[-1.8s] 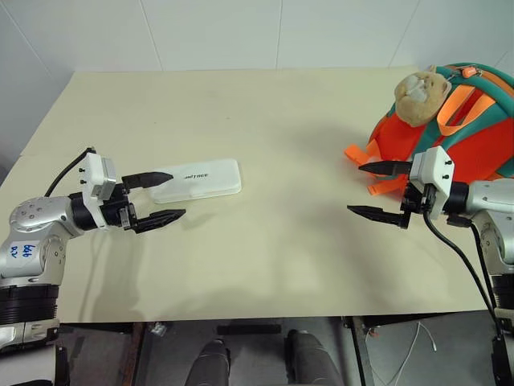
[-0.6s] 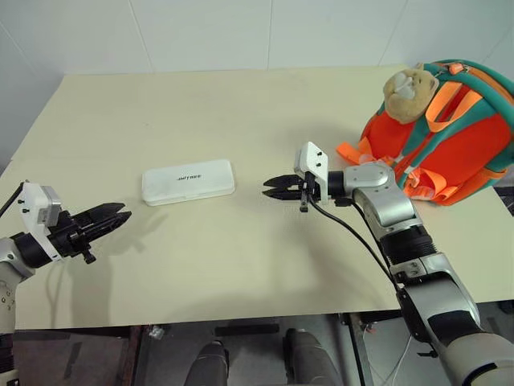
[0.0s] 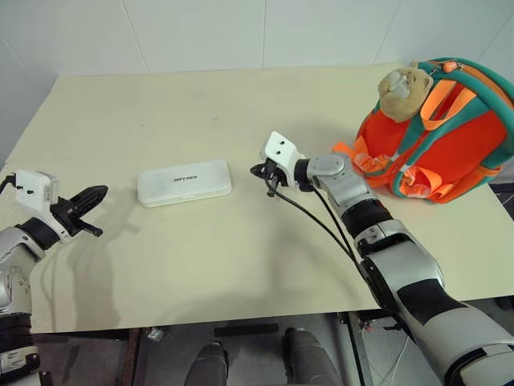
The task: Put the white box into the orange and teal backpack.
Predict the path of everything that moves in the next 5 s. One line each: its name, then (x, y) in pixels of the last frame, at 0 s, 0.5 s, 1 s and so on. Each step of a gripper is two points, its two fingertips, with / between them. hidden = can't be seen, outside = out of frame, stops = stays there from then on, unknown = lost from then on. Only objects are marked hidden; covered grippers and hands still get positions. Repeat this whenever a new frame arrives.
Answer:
white box: (184, 183) (178, 184) (179, 185) (188, 184) (193, 184) (195, 186) (201, 190) (204, 193) (203, 196) stops
orange and teal backpack: (436, 130) (430, 128) (428, 127) stops
plush hamster keychain: (404, 93) (394, 91) (391, 90) stops
left gripper: (107, 187)/(108, 189) (112, 184)/(113, 187) (129, 189)/(129, 193) (144, 191)/(145, 195) (150, 193)/(151, 196) (158, 199)/(159, 202) (173, 208)/(174, 212) (181, 217)/(182, 220) (156, 221)/(157, 224) (153, 219)/(153, 221) (165, 220)/(166, 223)
right gripper: (250, 169)/(250, 171) (235, 175)/(235, 177) (228, 175)/(228, 177) (227, 173)/(227, 176) (243, 167)/(243, 170) (252, 171)/(252, 173) (252, 182)/(252, 184) (259, 191)/(259, 194) (260, 186)/(260, 189) (252, 180)/(252, 183) (247, 184)/(247, 187)

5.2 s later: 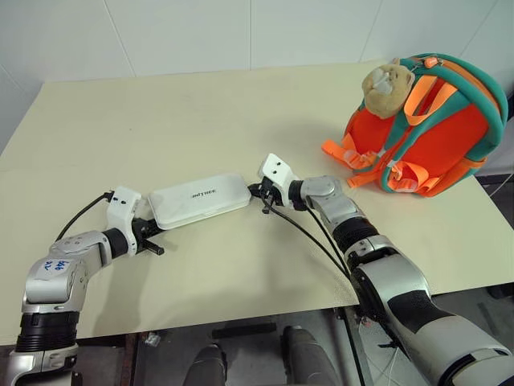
white box: (200, 200) (200, 203) (201, 203) (203, 202) (211, 202) (228, 204) (246, 209) stops
orange and teal backpack: (425, 126) (420, 125) (425, 127) (430, 128) (436, 131) (444, 134) (450, 138) (446, 134) (446, 134) (442, 131) (442, 131)
plush hamster keychain: (387, 90) (382, 90) (387, 91) (394, 92) (402, 94) (412, 96) (419, 99) (415, 96) (415, 96) (410, 94) (410, 94)
left gripper: (169, 223)/(169, 226) (153, 226)/(154, 228) (150, 225)/(151, 227) (157, 219)/(158, 221) (165, 213)/(165, 216) (180, 209)/(181, 211) (198, 209)/(198, 211) (192, 227)/(192, 229) (163, 197)/(171, 209) (169, 207)/(178, 211) (189, 217)/(196, 214)
right gripper: (247, 187)/(247, 190) (256, 187)/(256, 190) (253, 189)/(253, 192) (251, 192)/(251, 194) (259, 196)/(259, 198) (276, 207)/(276, 209) (295, 218)/(295, 220) (308, 213)/(308, 216) (325, 184)/(316, 207) (314, 181)/(303, 195) (292, 199)/(287, 203)

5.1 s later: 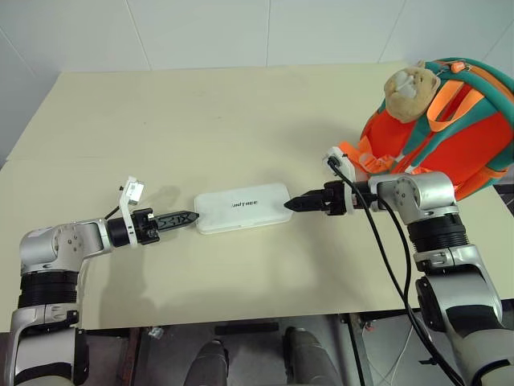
white box: (243, 208) (248, 207) (245, 204) (241, 203) (238, 205) (234, 208) (226, 179) (227, 176) (226, 175) (222, 175) (222, 173)
orange and teal backpack: (442, 131) (447, 133) (449, 134) (449, 134) (446, 133) (444, 131) (453, 135) (450, 134) (450, 134) (449, 134) (443, 134)
plush hamster keychain: (410, 94) (416, 95) (417, 96) (417, 96) (414, 95) (413, 93) (424, 96) (420, 96) (420, 96) (417, 93) (401, 88)
left gripper: (193, 219)/(199, 215) (205, 208)/(213, 203) (211, 203)/(219, 196) (214, 203)/(222, 195) (212, 207)/(220, 201) (209, 209)/(216, 205) (198, 185)/(203, 180) (201, 182)/(206, 177) (200, 181)/(205, 176) stops
right gripper: (288, 203)/(284, 205) (285, 204)/(279, 205) (282, 203)/(275, 206) (282, 203)/(271, 208) (285, 201)/(269, 212) (286, 200)/(272, 214) (348, 180)/(328, 197) (447, 152)/(406, 161) (466, 146)/(426, 147) (447, 127)/(416, 124) (426, 115)/(409, 121)

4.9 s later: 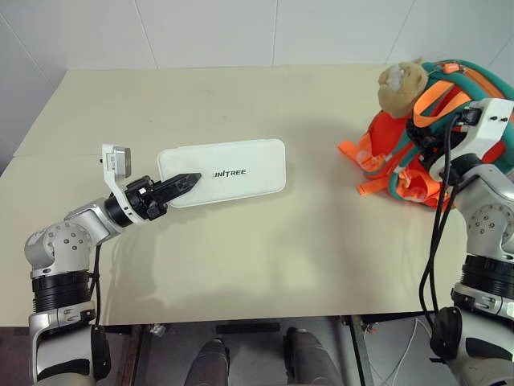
white box: (222, 173) (202, 164) (177, 153) (160, 154) (164, 152) (161, 143) (166, 141) (186, 153) (206, 165) (207, 141) (194, 129)
orange and teal backpack: (444, 134) (400, 140) (345, 147) (324, 189) (312, 209) (303, 202) (309, 207) (310, 207) (310, 207) (314, 204) (316, 203)
plush hamster keychain: (402, 88) (354, 97) (295, 107) (306, 167) (298, 228) (270, 217) (304, 234) (307, 236) (309, 239) (311, 223) (313, 220)
left gripper: (197, 179)/(202, 175) (178, 170)/(182, 165) (154, 158)/(158, 154) (137, 159)/(141, 155) (139, 158)/(143, 154) (136, 150)/(140, 146) (138, 149)/(142, 145) (154, 161)/(158, 160) (170, 174)/(174, 175) (172, 150)/(176, 153) (162, 138)/(165, 144)
right gripper: (428, 115)/(408, 121) (384, 122)/(372, 125) (332, 131)/(326, 129) (338, 187)/(333, 190) (324, 226)/(320, 231) (292, 220)/(288, 225) (318, 223)/(315, 228) (320, 223)/(317, 228) (322, 224)/(319, 228) (329, 224)/(326, 229) (334, 224)/(331, 229)

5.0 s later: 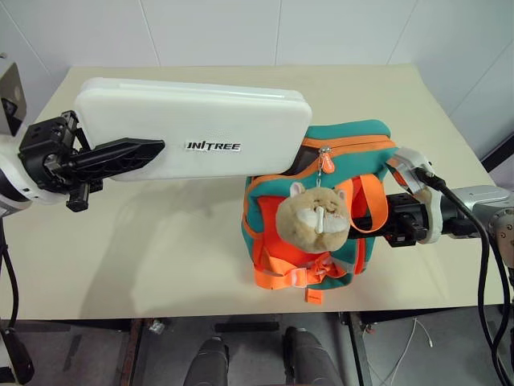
white box: (194, 129) (234, 186) (296, 185) (301, 197) (306, 210) (308, 212) (308, 212) (310, 209) (312, 207) hidden hidden
plush hamster keychain: (313, 220) (337, 233) (339, 224) (334, 228) (329, 232) (330, 234) (327, 233) (323, 230) (321, 228) (320, 226) (316, 224)
left gripper: (162, 138)/(165, 144) (190, 179)/(193, 192) (260, 162)/(267, 181) (260, 160)/(264, 192) (259, 158)/(262, 204) (231, 172)/(231, 199) (243, 203)/(243, 208) (261, 206)/(261, 211) (267, 192)/(266, 196) (273, 193)/(272, 197) (275, 193)/(274, 197)
right gripper: (334, 224)/(331, 229) (337, 224)/(333, 229) (337, 220)/(334, 225) (334, 222)/(330, 227) (330, 223)/(327, 228) (329, 224)/(326, 228) (327, 223)/(324, 228) (324, 221)/(321, 226) stops

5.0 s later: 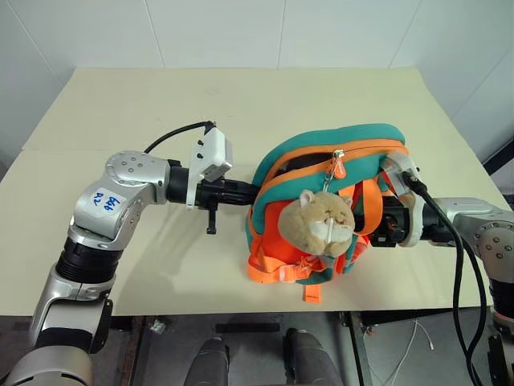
plush hamster keychain: (316, 224) (309, 224) (311, 225) (309, 224) (309, 224) (310, 224) (304, 224) (316, 233) (318, 223) (308, 203) (310, 208)
left gripper: (275, 193)/(274, 197) (240, 150)/(240, 154) (265, 137)/(248, 199) (280, 166)/(251, 228) (291, 169)/(265, 236) (292, 204)/(263, 266) (310, 181)/(294, 240) (321, 206)/(301, 263) (325, 205)/(311, 254) (322, 189)/(311, 233) (319, 209)/(315, 222)
right gripper: (320, 220)/(317, 225) (317, 220)/(314, 225) (316, 220)/(312, 224) (315, 219)/(312, 224) (315, 219)/(312, 224) (312, 219)/(309, 224) (311, 220)/(308, 224) (309, 220)/(306, 225) (307, 220)/(304, 225) stops

